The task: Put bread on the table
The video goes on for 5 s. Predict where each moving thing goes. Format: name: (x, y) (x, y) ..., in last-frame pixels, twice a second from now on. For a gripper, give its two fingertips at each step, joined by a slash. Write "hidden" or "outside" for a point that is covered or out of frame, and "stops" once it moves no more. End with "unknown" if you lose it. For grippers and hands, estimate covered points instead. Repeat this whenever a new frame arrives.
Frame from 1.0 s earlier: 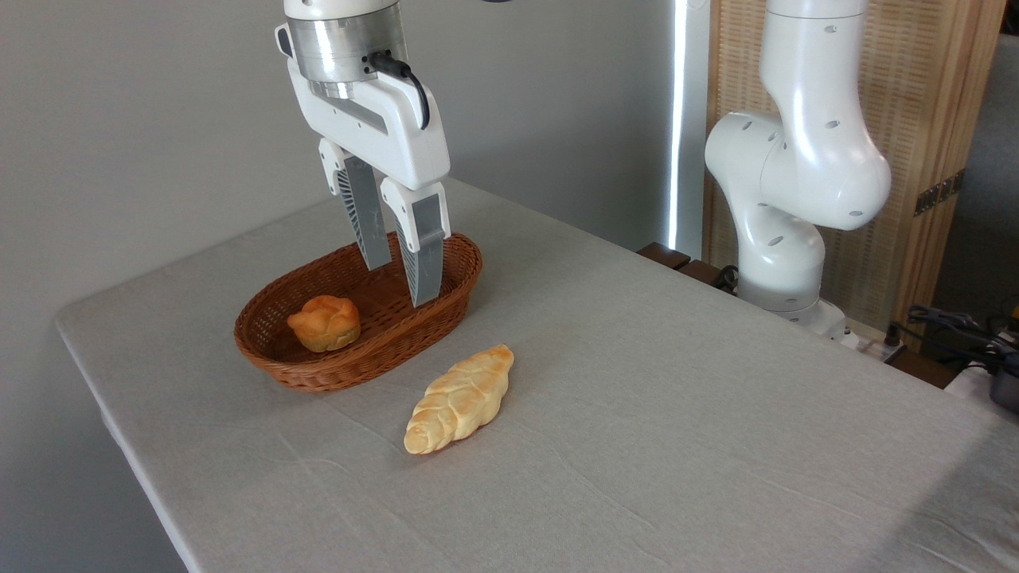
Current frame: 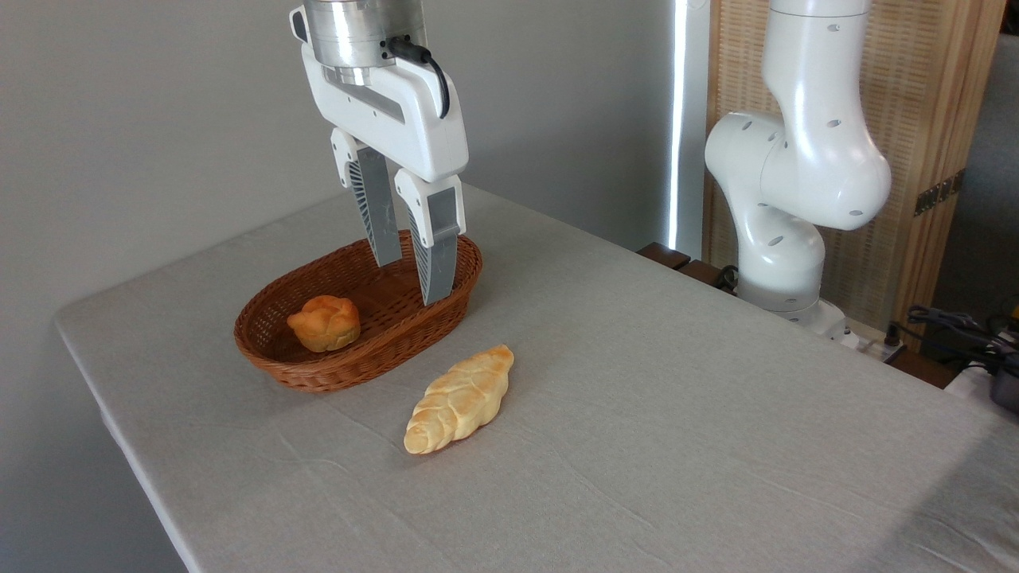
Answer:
round golden bun: (325, 323) (325, 323) (325, 323) (324, 324) (324, 324) (323, 325) (320, 314) (317, 301) (313, 288) (331, 328) (354, 381)
robot gripper: (390, 263)/(435, 302) (386, 262)/(429, 301) (383, 261)/(423, 300) (365, 275)/(400, 310) (343, 293)/(372, 323) (321, 310)/(345, 336) (314, 305)/(334, 328) (311, 294)/(328, 315) (308, 284)/(321, 302) (323, 321)/(342, 344) (343, 370)/(370, 400)

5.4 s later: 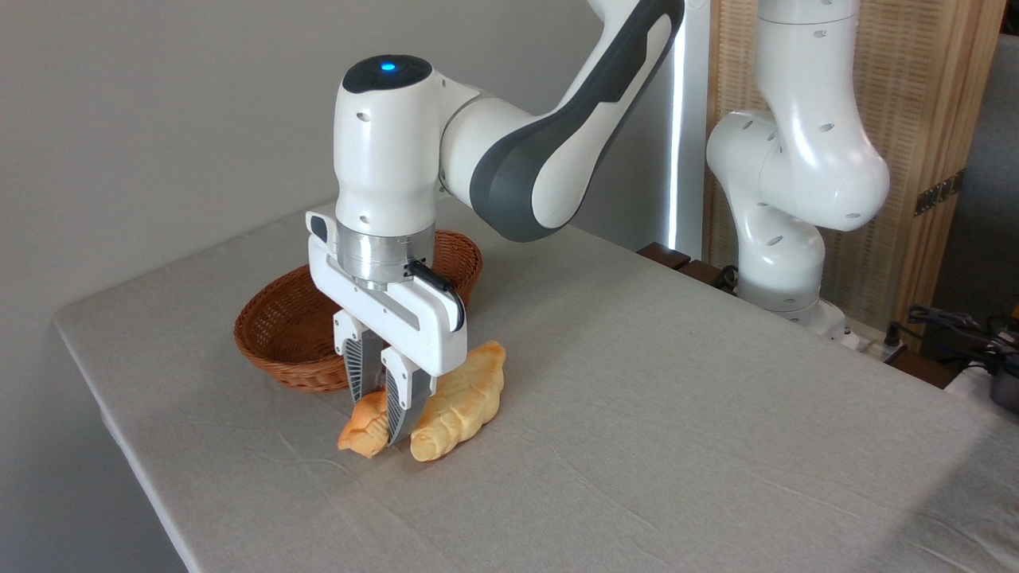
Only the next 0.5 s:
round golden bun: (373, 423) (377, 446)
robot gripper: (358, 409)/(392, 444) (321, 398)/(369, 441)

